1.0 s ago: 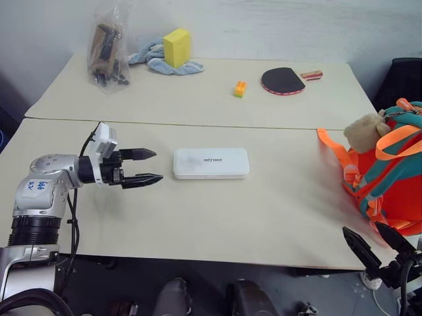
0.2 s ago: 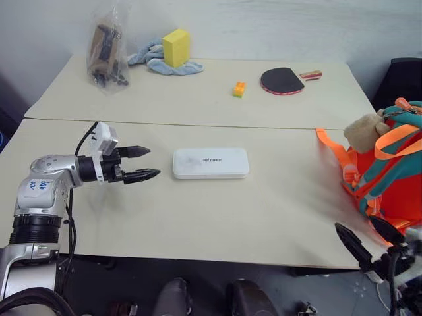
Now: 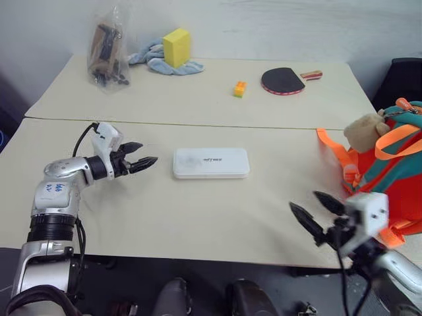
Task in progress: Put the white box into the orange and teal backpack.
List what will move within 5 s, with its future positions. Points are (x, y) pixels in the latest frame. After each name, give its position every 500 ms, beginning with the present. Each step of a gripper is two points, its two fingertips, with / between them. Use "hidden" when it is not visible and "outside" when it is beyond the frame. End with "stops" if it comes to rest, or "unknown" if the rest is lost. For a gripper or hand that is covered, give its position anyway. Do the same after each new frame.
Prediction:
white box: (211, 163) (214, 163) (222, 163) (220, 166) (222, 168) (225, 167) (225, 167) (228, 161) (249, 134) (253, 124) (250, 105)
beige plush zipper charm: (366, 132) (366, 132) (366, 132) (366, 132) (366, 132) (366, 132) (366, 132) (366, 132) (366, 132) (366, 132) (357, 134)
left gripper: (158, 159)/(143, 145) (177, 162)/(176, 160) (186, 165)/(185, 163) (184, 169)/(182, 168) (188, 167)/(183, 169) (212, 169)/(207, 170) (219, 170)/(214, 172) (215, 166)/(212, 168) (229, 144)/(225, 146) (234, 134)/(230, 137) (230, 119)/(225, 122)
right gripper: (289, 201)/(313, 191) (277, 165)/(280, 163) (260, 166)/(263, 163) (260, 173)/(263, 170) (264, 169)/(267, 167) (262, 167)/(265, 165) (260, 168)/(263, 166) (273, 180)/(282, 177) (328, 204)/(354, 197) (363, 169)/(369, 166) (361, 163)/(366, 163)

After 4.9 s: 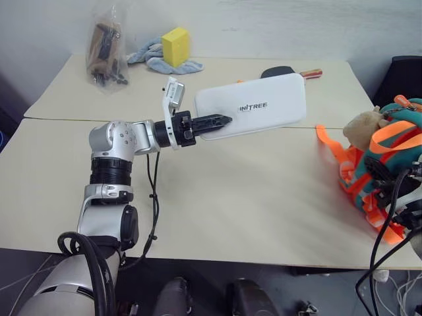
white box: (251, 106) (243, 99) (234, 93) hidden hidden hidden hidden hidden hidden hidden hidden
orange and teal backpack: (392, 167) (363, 174) (335, 182) (336, 183) (337, 183) (336, 182) (333, 181) (330, 180) (328, 179) stops
beige plush zipper charm: (365, 130) (325, 150) (286, 171) (284, 174) (282, 176) (276, 177) (277, 172) (279, 167) (281, 162) (245, 147) (232, 164)
left gripper: (233, 119)/(228, 122) (218, 117)/(214, 120) (203, 114)/(199, 118) (241, 139)/(237, 140) (281, 157)/(277, 155) (310, 174)/(307, 165) (297, 175)/(296, 158) (284, 176)/(286, 151) (274, 174)/(276, 149) (235, 154)/(237, 138) (224, 168)/(226, 157)
right gripper: (365, 159)/(370, 158) (348, 182)/(352, 183) (331, 205)/(335, 207) (325, 207)/(330, 209) (318, 207)/(322, 209) (311, 205)/(315, 207) (307, 205)/(312, 206) (304, 204)/(309, 205) (301, 203)/(307, 205) (310, 209)/(315, 210) (316, 204)/(320, 205)

